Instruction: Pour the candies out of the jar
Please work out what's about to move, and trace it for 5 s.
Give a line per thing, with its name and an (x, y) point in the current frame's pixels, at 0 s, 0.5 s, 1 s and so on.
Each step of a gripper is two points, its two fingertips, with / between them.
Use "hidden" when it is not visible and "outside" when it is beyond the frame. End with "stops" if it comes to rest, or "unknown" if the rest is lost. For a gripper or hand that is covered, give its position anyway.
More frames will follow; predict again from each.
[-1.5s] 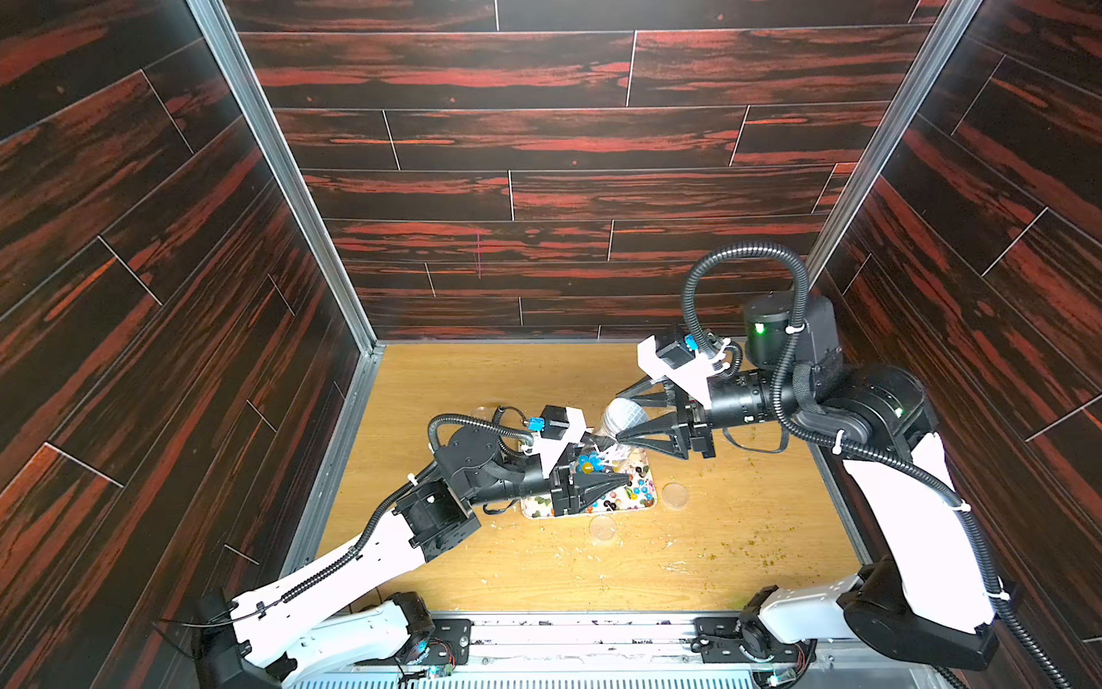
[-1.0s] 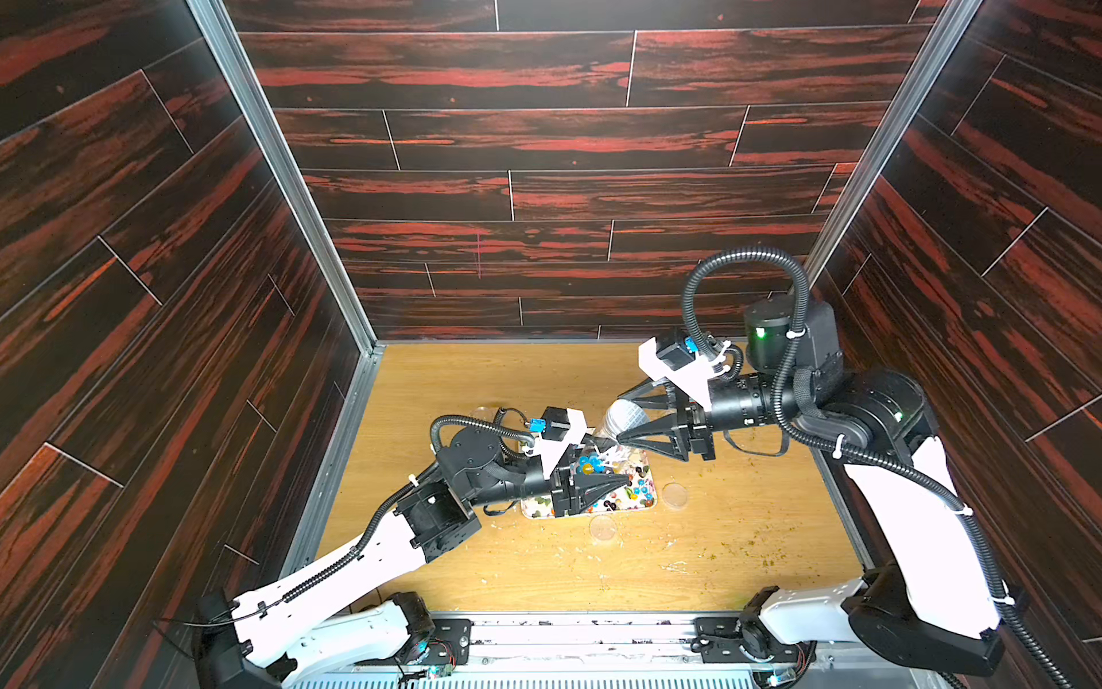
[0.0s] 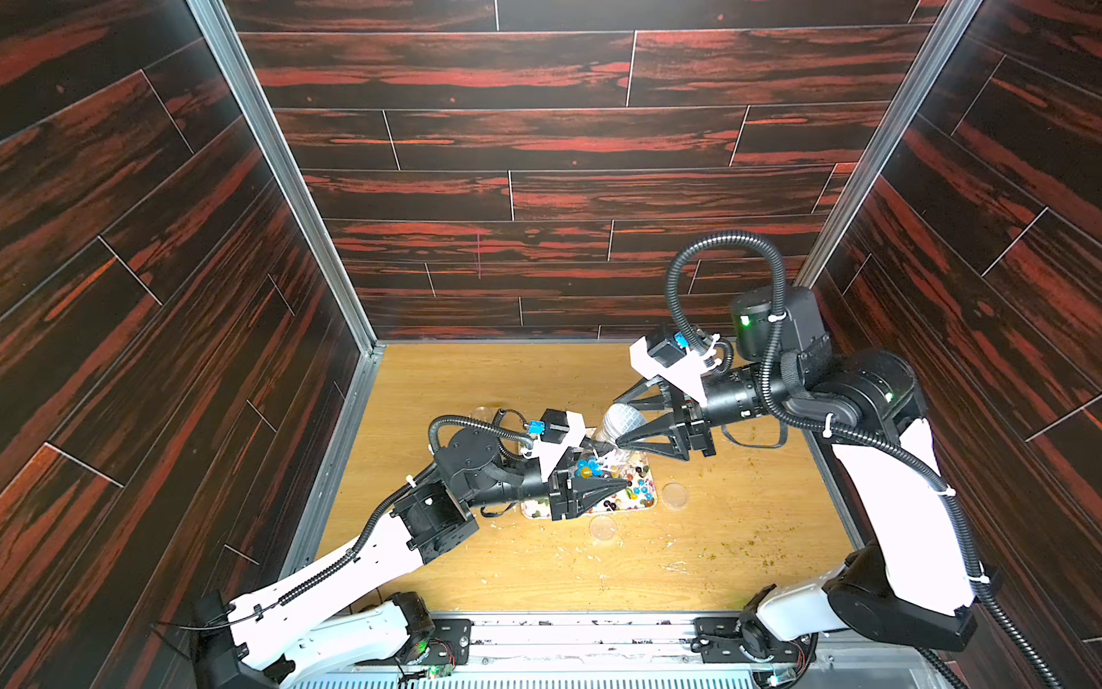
round whitish jar lid: (622, 422) (623, 423) (625, 424) (632, 418) (640, 410) (662, 430) (679, 448) stops
robot's left gripper: (617, 452)/(626, 485) (617, 454)/(626, 487) (616, 454)/(626, 487) (615, 460)/(625, 492) (610, 467)/(620, 499) (601, 468)/(611, 501) (600, 470)/(610, 504) (598, 470)/(608, 504) (598, 469)/(608, 502) (595, 466)/(607, 498) (587, 470)/(602, 496)
robot's right gripper: (618, 440)/(616, 405) (618, 441)/(616, 405) (618, 440)/(617, 406) (622, 430)/(626, 396) (626, 421)/(633, 388) (649, 431)/(667, 411) (669, 452)/(691, 448) (672, 446)/(694, 449) (670, 447)/(696, 450) (676, 428)/(705, 433) (690, 417)/(720, 424)

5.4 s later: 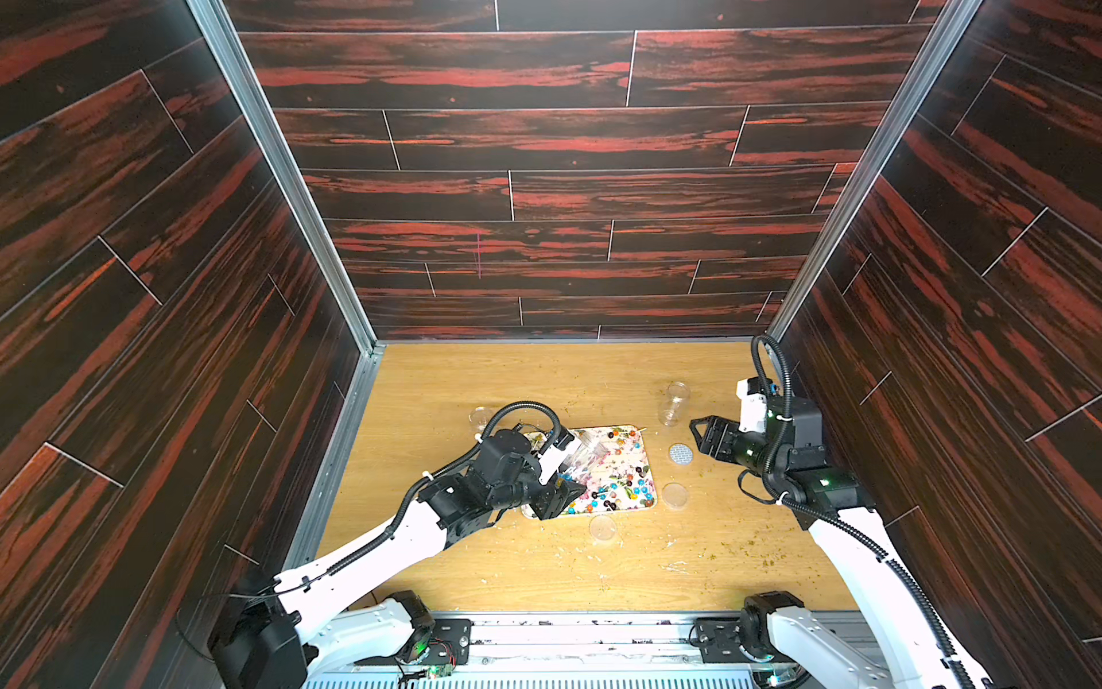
clear plastic jar: (585, 462) (576, 478) (572, 493) (562, 492) (554, 490) (554, 487) (555, 481) stops
robot's left gripper: (568, 470)/(585, 490) (559, 489)/(576, 507) (550, 504)/(565, 523) (540, 492)/(554, 513) (539, 477)/(552, 499) (535, 482)/(544, 505) (535, 470)/(542, 494) (533, 466)/(536, 491) (532, 464)/(535, 490) stops
robot's right gripper: (692, 424)/(721, 431) (690, 429)/(719, 436) (691, 432)/(721, 439) (692, 432)/(722, 440) (688, 438)/(717, 445) (680, 439)/(706, 444) (680, 443)/(707, 448) (680, 446)/(707, 451) stops

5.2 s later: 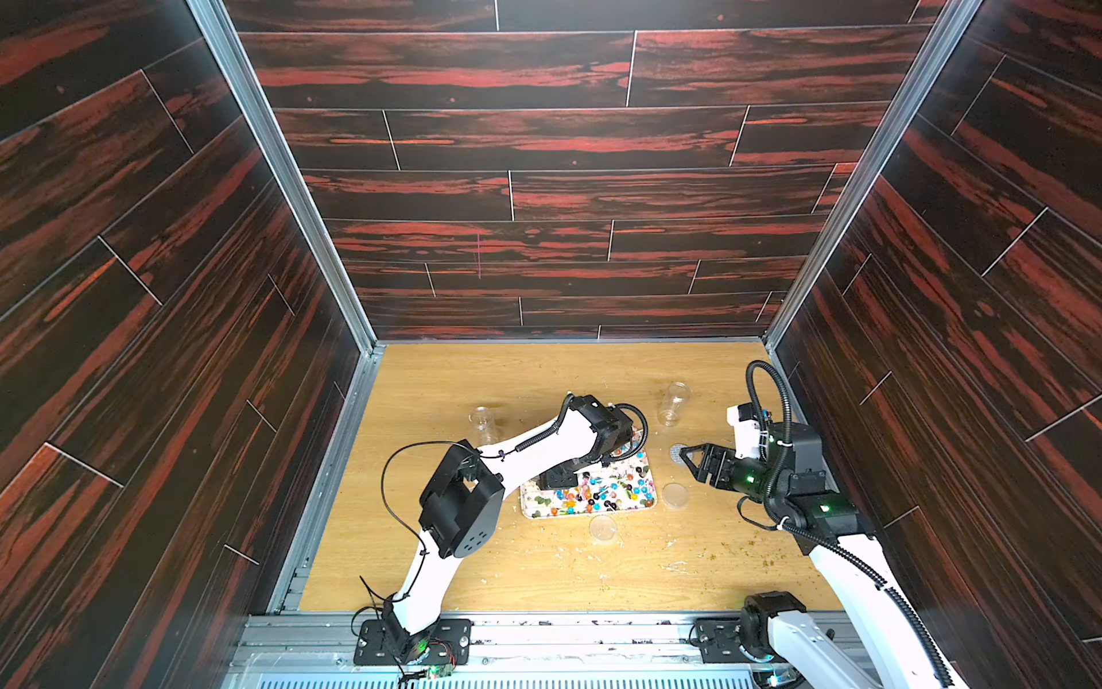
clear plastic jar: (561, 472) (570, 466) (584, 453) (600, 443) (608, 445) (610, 447) (610, 449) (610, 451) (611, 432) (614, 407) (610, 396)
robot's left gripper: (536, 458)/(538, 484) (540, 456)/(544, 482) (555, 438)/(568, 464) (581, 433)/(597, 458) (593, 445)/(607, 472) (595, 450)/(608, 479) (595, 453)/(607, 482) (594, 456)/(606, 485) (531, 444)/(561, 481) (502, 457)/(538, 489) (494, 466)/(531, 496)
robot's right gripper: (681, 452)/(707, 457) (680, 450)/(706, 455) (680, 436)/(700, 433) (662, 427)/(668, 421) (632, 432)/(637, 426) (626, 443)/(629, 437) (626, 448)/(627, 445) (626, 451)/(626, 450) (621, 442)/(622, 441) (614, 397)/(616, 397) (605, 383)/(606, 383)

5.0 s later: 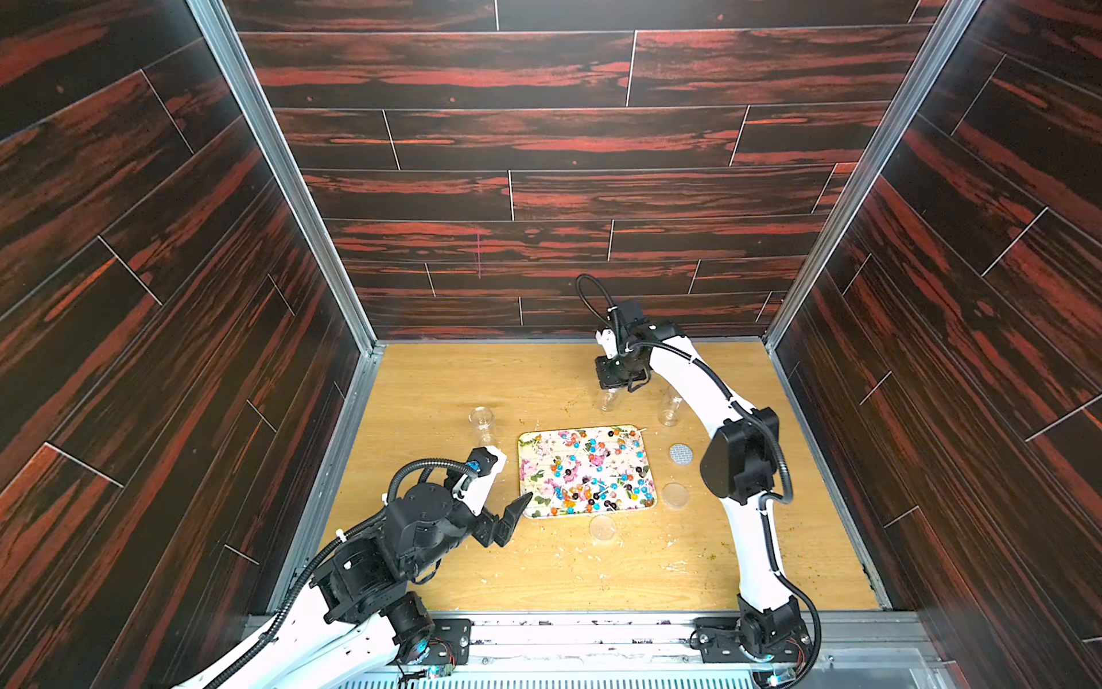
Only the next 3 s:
robot's left gripper: (494, 466)/(531, 496) (496, 467)/(532, 497) (467, 447)/(514, 468) (369, 442)/(426, 431) (364, 485)/(409, 467) (382, 455)/(423, 439) (388, 447)/(430, 433)
robot's right gripper: (605, 383)/(606, 383) (599, 391)/(606, 389) (599, 354)/(625, 349) (753, 360)/(808, 372) (738, 466)/(783, 481) (735, 422)/(778, 437) (726, 416)/(768, 427)

